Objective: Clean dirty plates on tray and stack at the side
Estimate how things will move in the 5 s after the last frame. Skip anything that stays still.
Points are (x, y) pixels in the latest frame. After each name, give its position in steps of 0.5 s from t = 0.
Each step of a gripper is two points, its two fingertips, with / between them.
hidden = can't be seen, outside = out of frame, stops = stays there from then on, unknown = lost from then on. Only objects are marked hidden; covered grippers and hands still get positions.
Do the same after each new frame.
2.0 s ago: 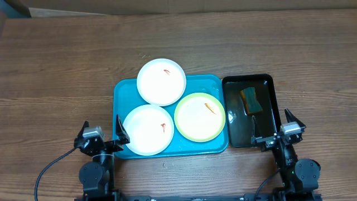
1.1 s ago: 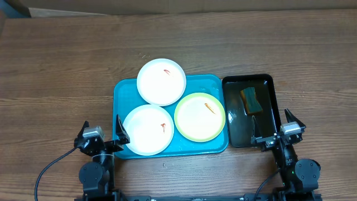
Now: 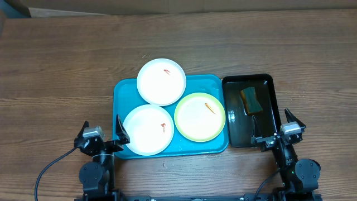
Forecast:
robot's left gripper: (88, 122)/(117, 116) (88, 122)/(117, 116) (88, 122)/(117, 116) (91, 118)/(120, 114) (85, 97)/(120, 98) (113, 83)/(132, 77) (136, 98)/(151, 94) (138, 96)/(149, 93) (165, 106)/(169, 105) (176, 110)/(184, 110) (170, 109)/(177, 110)

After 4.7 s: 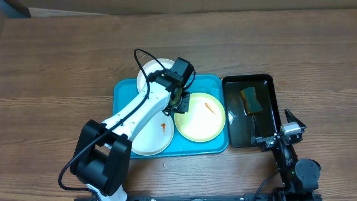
robot's left gripper: (172, 106)/(180, 107) (171, 110)/(176, 110) (171, 111)/(176, 112) stops
robot's right gripper: (253, 118)/(284, 110) (253, 118)/(284, 110) (253, 118)/(284, 110) (253, 118)/(284, 110) (257, 117)/(286, 111) (260, 80)/(291, 78) (252, 89)/(275, 92) (243, 108)/(261, 111) (243, 113)/(263, 115) (241, 101)/(260, 103) (245, 98)/(252, 99)

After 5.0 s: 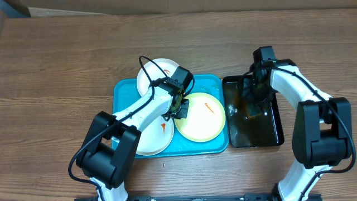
green and yellow sponge: (252, 106) (252, 106) (252, 106) (251, 107) (253, 108) (256, 104) (258, 104) (258, 106) (258, 107) (255, 103) (235, 101)
robot's right gripper: (245, 98)/(252, 99) (245, 103)/(258, 105) (245, 106)/(256, 108) (250, 107)/(252, 108) (254, 106)/(254, 106) (255, 102)/(256, 102) (258, 102)/(258, 102) (252, 104)/(252, 104) (261, 104)/(261, 104) (255, 102)/(255, 102) (234, 100)/(234, 100)

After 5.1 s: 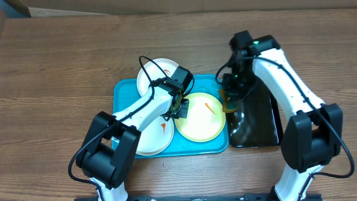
yellow-green plate: (200, 117) (200, 117) (200, 117) (200, 117) (200, 117) (200, 117) (200, 117) (200, 117) (199, 116) (199, 111) (193, 99)
green and yellow sponge: (230, 100) (219, 106) (215, 109) (210, 114) (212, 114) (240, 98) (249, 99) (251, 104) stops
robot's left gripper: (175, 113)/(176, 113) (175, 113)/(176, 113) (175, 113)/(175, 113) (175, 113)/(175, 113) (175, 113)/(176, 113) (175, 113)/(176, 113) (174, 113)/(177, 113) (174, 113)/(177, 113) (174, 110)/(174, 110) (174, 106)/(174, 106) (168, 103)/(168, 103)
robot's right gripper: (228, 101)/(228, 101) (213, 108)/(213, 108) (213, 108)/(213, 108) (210, 112)/(210, 112) (197, 122)/(197, 122) (240, 96)/(240, 96) (248, 105)/(254, 105) (258, 82)/(277, 89) (283, 79)/(306, 93) stops

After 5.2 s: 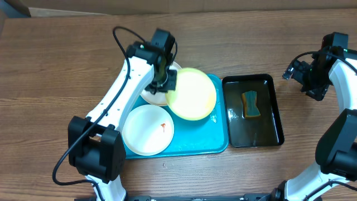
yellow-green plate: (191, 94) (220, 83) (250, 93) (256, 90) (217, 73) (178, 55) (131, 68) (83, 82) (84, 85) (85, 88) (85, 90)
robot's left gripper: (166, 89)/(166, 89) (196, 73)/(197, 73) (229, 86)/(229, 86) (241, 81)/(241, 81) (228, 81)/(228, 81) (151, 58)/(151, 58) (59, 79)/(59, 79) (62, 96)/(62, 96) (65, 101)/(76, 89) (114, 89)/(126, 82) (135, 92)/(144, 89)

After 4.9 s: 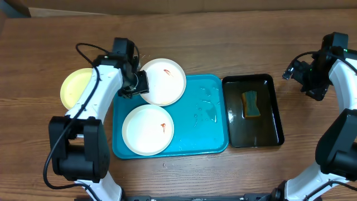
pinkish-white stained plate: (161, 82) (161, 82) (161, 84) (176, 90) (189, 104) (194, 109) stops
white stained plate: (148, 130) (148, 130) (146, 131) (139, 130) stops
green and yellow sponge: (251, 104) (251, 104) (251, 104) (251, 104) (251, 104) (251, 104) (251, 104) (251, 104) (252, 108) (254, 111) (254, 112)
robot's left gripper: (136, 92)/(146, 89) (135, 95)/(141, 93) (139, 94)/(139, 94) (153, 97)/(154, 97) (168, 107)/(169, 107) (164, 106)/(170, 105) (167, 106)/(173, 106) stops
robot's right gripper: (283, 79)/(306, 93) (283, 79)/(306, 93) (283, 79)/(306, 93) (283, 79)/(306, 93) (283, 79)/(306, 93) (283, 79)/(306, 93) (274, 77)/(291, 89) (251, 99)/(271, 104) (246, 114)/(260, 116) (243, 117)/(262, 120) (243, 109)/(262, 112)

